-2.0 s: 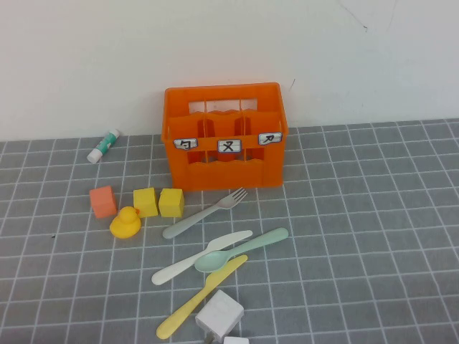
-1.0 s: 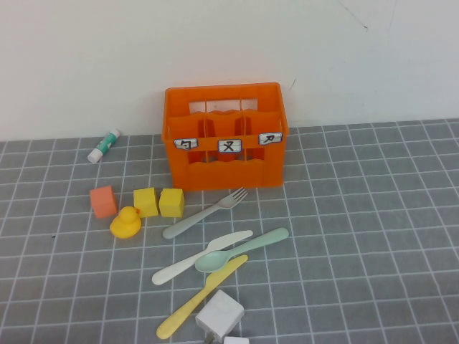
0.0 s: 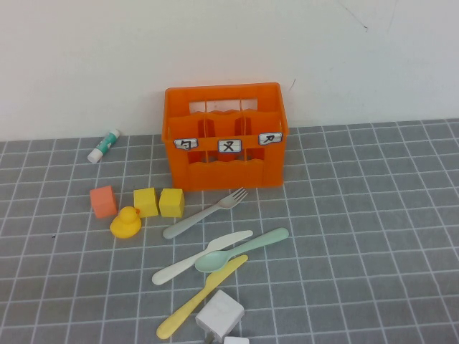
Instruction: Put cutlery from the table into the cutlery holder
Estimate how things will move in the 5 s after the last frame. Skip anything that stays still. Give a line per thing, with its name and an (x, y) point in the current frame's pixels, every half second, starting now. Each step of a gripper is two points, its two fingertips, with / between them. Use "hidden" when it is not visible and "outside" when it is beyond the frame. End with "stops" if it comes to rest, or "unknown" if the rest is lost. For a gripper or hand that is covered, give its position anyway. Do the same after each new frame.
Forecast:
yellow plastic knife: (202, 297) (202, 297) (202, 297) (202, 297) (202, 297) (202, 297) (202, 297) (202, 297) (202, 297) (207, 301) (212, 305)
white foam cube: (219, 315) (219, 315) (219, 315) (219, 315) (219, 315) (219, 315) (220, 315) (220, 315) (220, 316) (226, 322) (231, 328)
robot's left gripper: outside outside outside (16, 207)/(16, 207) (174, 207)/(174, 207) (218, 226)/(232, 250) (191, 252)/(208, 267) (167, 304)/(184, 318) (186, 293)/(204, 306) (206, 305)/(213, 312) (211, 312)/(217, 318)

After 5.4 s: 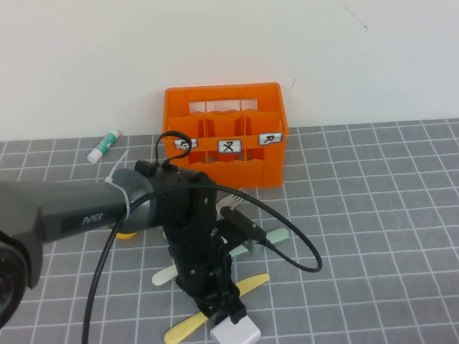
yellow plastic knife: (217, 308) (218, 310) (221, 311) (235, 285) (254, 240) (235, 172) (217, 104) (218, 64) (249, 65) (264, 72) (264, 104)
robot's left gripper: (209, 315)/(222, 329) (210, 315)/(220, 332) (215, 314)/(226, 333) (226, 308)/(230, 314) (242, 244)/(246, 250) (200, 123)/(207, 126) (183, 92)/(190, 93) (210, 67)/(217, 68) (240, 82)/(246, 83) (264, 82)/(270, 83) (251, 109)/(274, 115)

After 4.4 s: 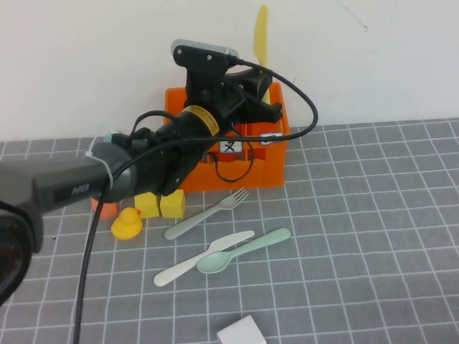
yellow plastic knife: (263, 64) (265, 102) (260, 113) (255, 121) stops
robot's left gripper: (263, 77)/(269, 78) (258, 106)/(275, 111) (211, 121)/(220, 124) (228, 258)/(228, 258) (219, 250)/(219, 250) (179, 272)/(179, 272) (155, 258)/(155, 258) (122, 245)/(123, 246) (123, 265)/(123, 265) (169, 261)/(169, 261) (183, 265)/(183, 265)

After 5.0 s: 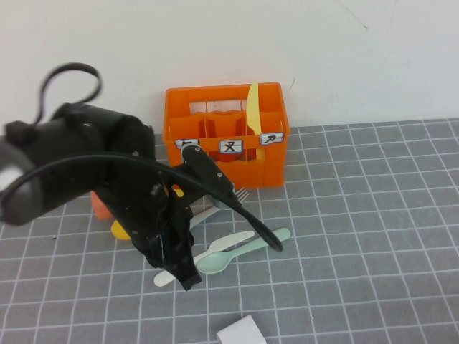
white plastic knife: (204, 257) (204, 257) (206, 259) (208, 260) (210, 262) (211, 207) (182, 125) (168, 57) (250, 63) (261, 72) (268, 120)
robot's left gripper: (183, 265)/(183, 265) (178, 245)/(193, 260) (161, 247)/(177, 262) (182, 259)/(194, 277) (197, 267)/(202, 273) (195, 216)/(201, 223) (162, 139)/(171, 143) (163, 87)/(173, 86) (250, 73)/(258, 74) (259, 95)/(266, 96) (254, 110)/(274, 113)

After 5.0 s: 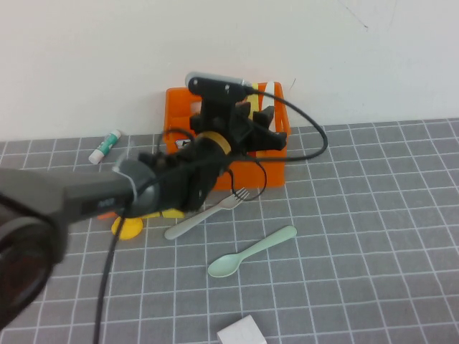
robot's left gripper: (254, 110)/(274, 113) (226, 96)/(227, 96) (150, 165)/(150, 165) (16, 249)/(16, 249) outside outside stops

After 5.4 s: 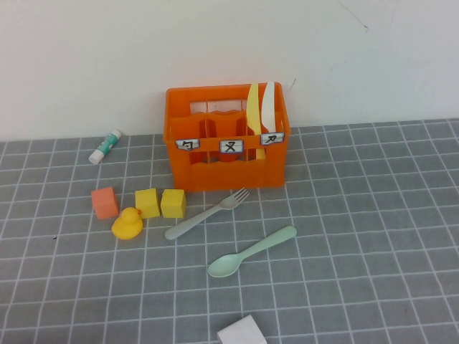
mint green spoon: (250, 252) (250, 252) (250, 252) (250, 252) (250, 252) (250, 252) (223, 218) (168, 120) (156, 69) (174, 116) (192, 140)
robot's right gripper: outside (320, 230)/(320, 230) (289, 271)/(270, 244) (259, 252)/(246, 234) (245, 254)/(235, 237) (249, 269)/(239, 252) (237, 250)/(235, 242) (143, 118)/(149, 111) (157, 51)/(165, 47) (158, 95)/(177, 86) (205, 161)/(205, 141)

